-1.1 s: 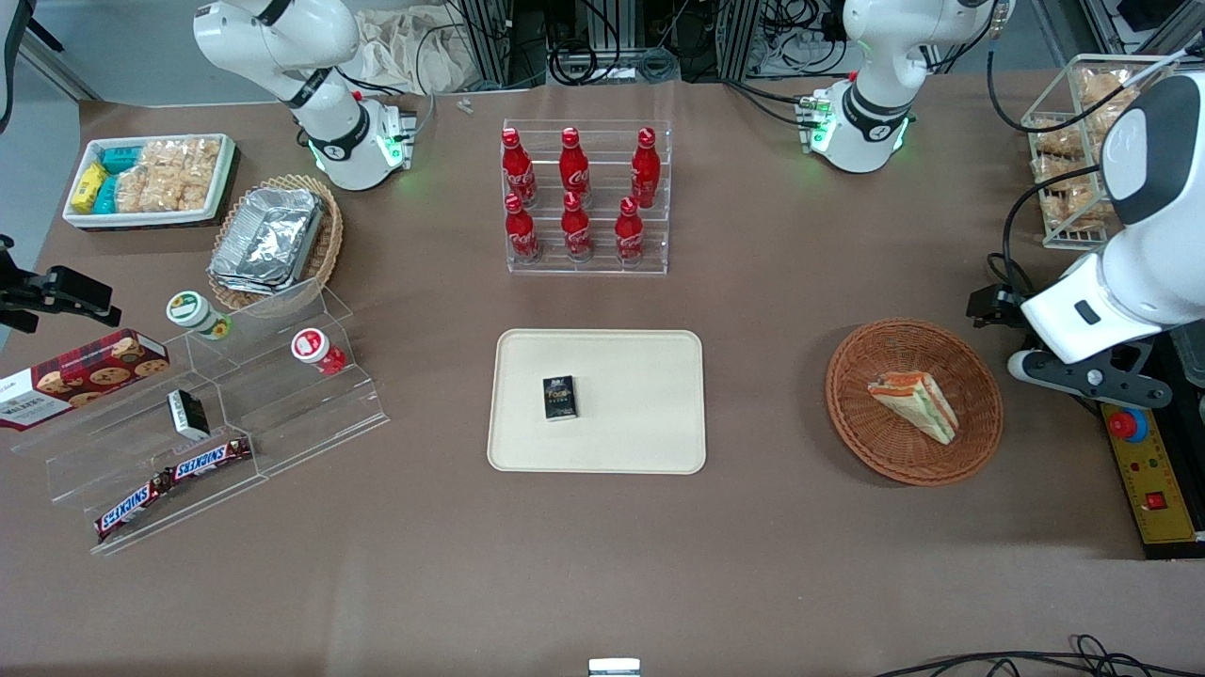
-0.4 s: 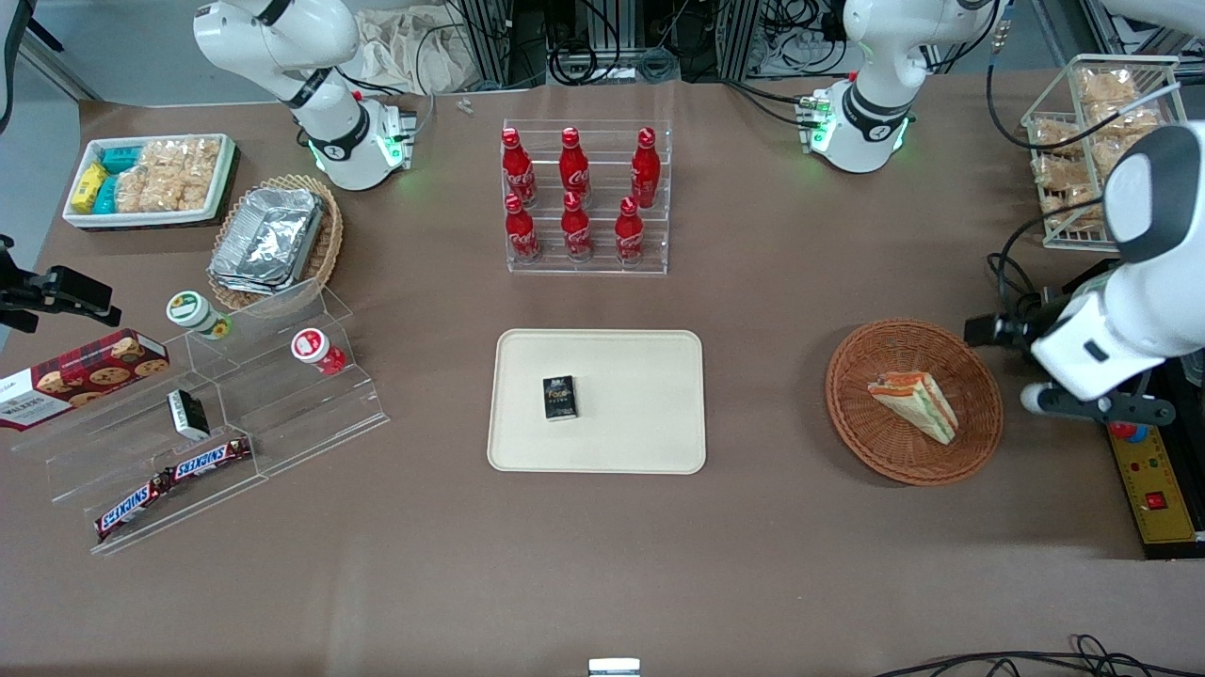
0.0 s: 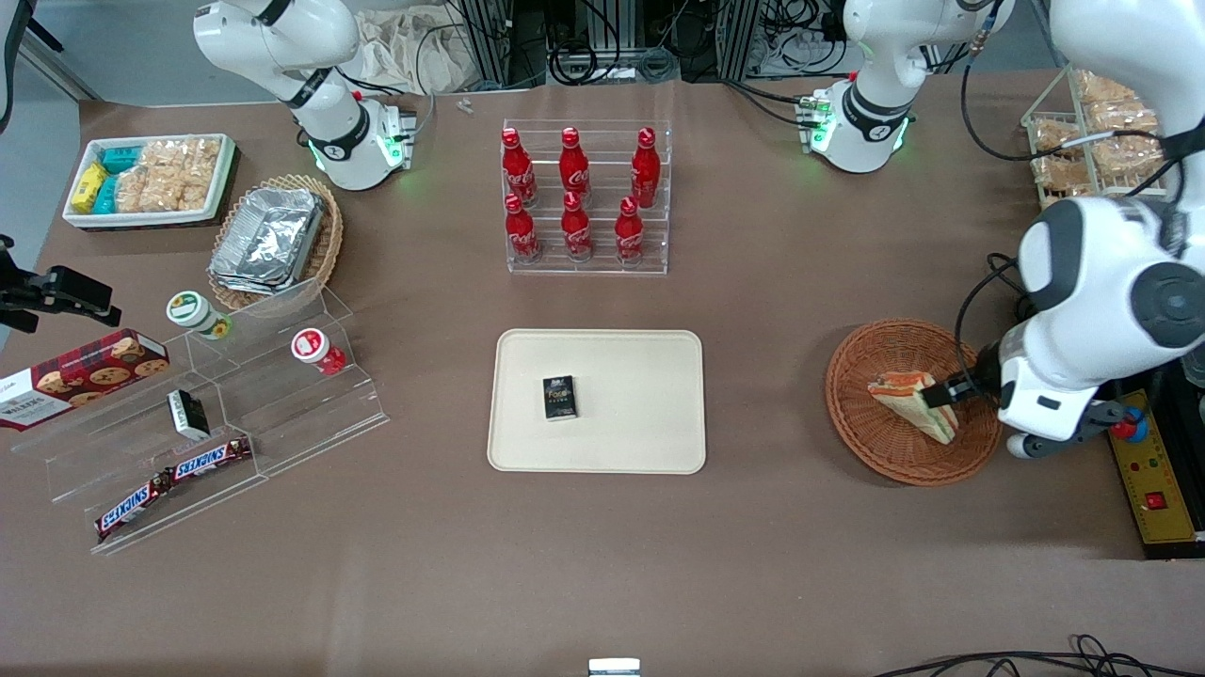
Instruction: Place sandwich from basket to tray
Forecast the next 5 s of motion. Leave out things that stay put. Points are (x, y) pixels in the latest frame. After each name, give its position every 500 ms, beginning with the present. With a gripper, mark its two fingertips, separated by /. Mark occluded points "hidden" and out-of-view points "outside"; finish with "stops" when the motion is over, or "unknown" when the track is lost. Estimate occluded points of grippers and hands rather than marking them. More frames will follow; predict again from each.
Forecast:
wrapped triangular sandwich: (917, 404) (917, 404) (917, 404) (917, 404) (918, 406) (922, 411) (926, 415) hidden hidden hidden (678, 408)
gripper: (934, 408)/(987, 382) (906, 422)/(939, 383) (915, 424)/(944, 383) (923, 431)/(949, 388) (921, 421)/(948, 379) (919, 425)/(934, 393) (938, 427)/(944, 416) (830, 420)/(842, 417) (688, 409)/(699, 409) (667, 405)/(685, 404) (702, 426)/(761, 418)

